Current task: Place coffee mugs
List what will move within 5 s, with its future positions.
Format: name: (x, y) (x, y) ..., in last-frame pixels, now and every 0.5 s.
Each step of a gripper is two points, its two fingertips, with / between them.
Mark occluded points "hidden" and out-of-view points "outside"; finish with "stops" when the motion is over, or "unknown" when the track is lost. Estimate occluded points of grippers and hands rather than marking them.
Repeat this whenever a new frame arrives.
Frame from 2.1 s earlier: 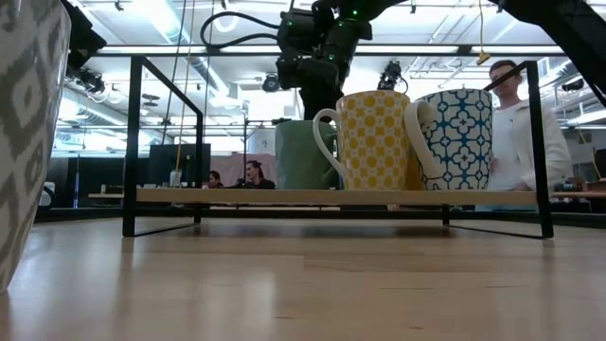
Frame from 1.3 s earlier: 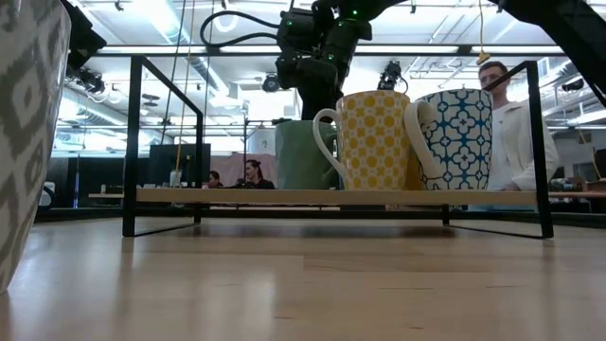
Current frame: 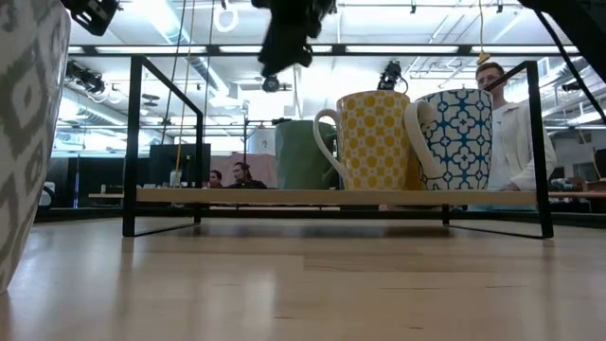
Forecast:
red floral patterned mug: hidden hidden hidden hidden hidden hidden hidden hidden hidden (184, 2) (225, 55)
left gripper: (47, 55)/(36, 49) (45, 46)/(34, 41) (45, 33)/(34, 27) outside outside outside outside outside outside outside (214, 34)/(208, 44)

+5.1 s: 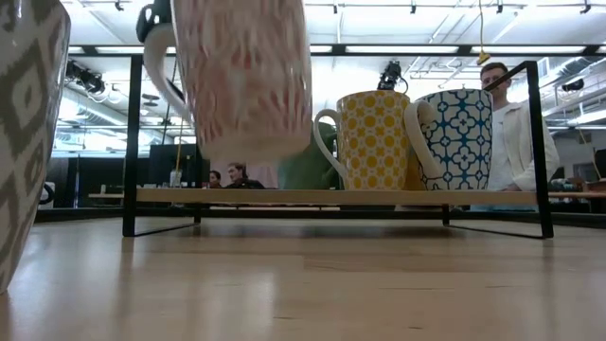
red floral patterned mug: (236, 68) (246, 135) (250, 161) stops
left gripper: (214, 34)/(208, 44) (228, 96)/(222, 103) (233, 116)/(225, 123) (237, 99)/(220, 111) (237, 80)/(214, 93) outside outside outside outside outside outside
right gripper: outside outside outside outside outside outside outside (218, 0)/(230, 10) (204, 0)/(218, 26) (198, 0)/(219, 36) (196, 29)/(226, 59)

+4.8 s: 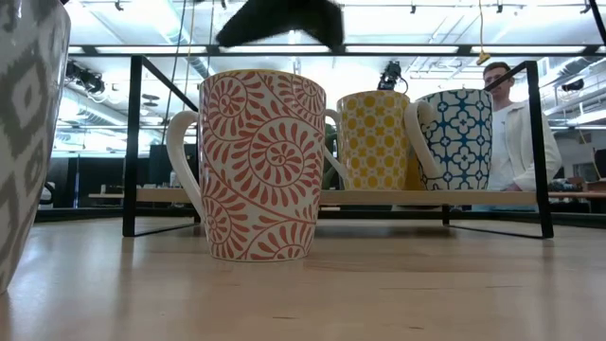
red floral patterned mug: (254, 165) (254, 165) (257, 165) (245, 154) (228, 98) (239, 118) (249, 129) (272, 132) (280, 133) (282, 138) (283, 140)
right gripper: (194, 0)/(220, 43) (199, 72)/(235, 83) (208, 118)/(230, 115) (223, 113)/(232, 111) (239, 49)/(246, 51) (254, 92)/(259, 90) (262, 109)/(267, 106) (287, 112)/(288, 108) (297, 113)/(298, 109) (294, 121)/(295, 116) (296, 122)/(295, 118)

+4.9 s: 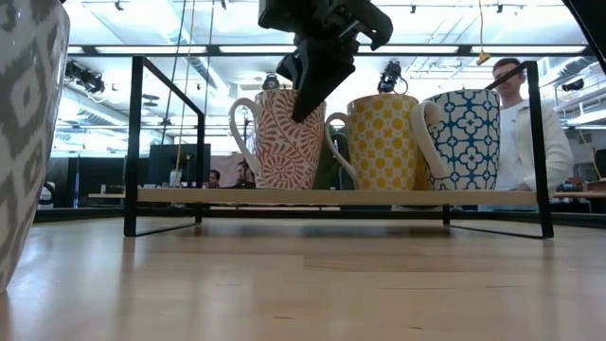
right gripper: (296, 122)/(296, 117) (296, 121)/(289, 119) (293, 97)/(282, 99) (328, 72)/(320, 45) (353, 86)/(355, 81) (361, 98)/(366, 99) (368, 106)/(373, 108) (374, 105)/(376, 106) (378, 101)/(381, 103) (349, 84)/(362, 82) (302, 66)/(327, 58)

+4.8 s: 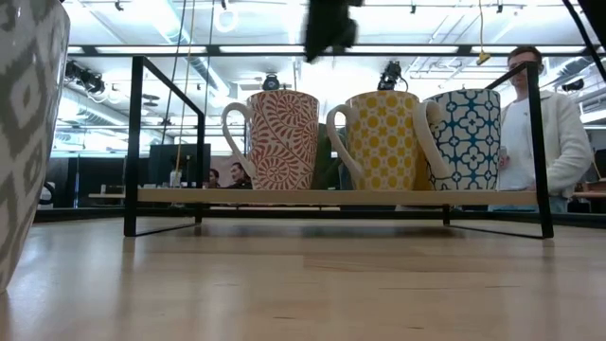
red floral patterned mug: (276, 140) (276, 140) (276, 140) (275, 140) (274, 141) (289, 142) stops
right gripper: (309, 62)/(335, 51) (291, 73)/(314, 67) (273, 84)/(292, 83) (265, 96)/(279, 97) (272, 108)/(278, 106) (287, 110)/(293, 108) (291, 85)/(304, 80) (296, 60)/(315, 52) (300, 35)/(327, 25) outside outside

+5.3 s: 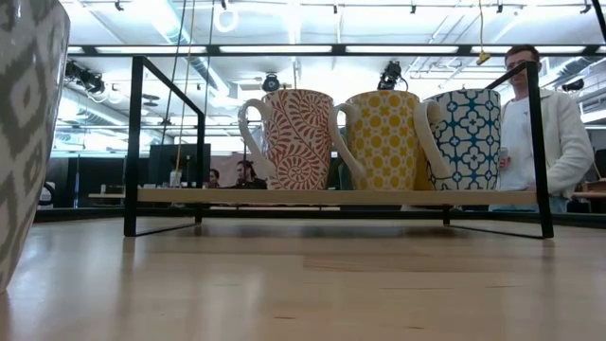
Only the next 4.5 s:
plain pink mug: hidden hidden hidden hidden (233, 1) (234, 39) (235, 98) (233, 139) (233, 152) (233, 156)
left gripper: outside outside outside outside outside (222, 32)/(216, 37) (223, 81)/(217, 84) (222, 122)/(216, 124) (222, 135)/(217, 137) (224, 138)/(215, 140)

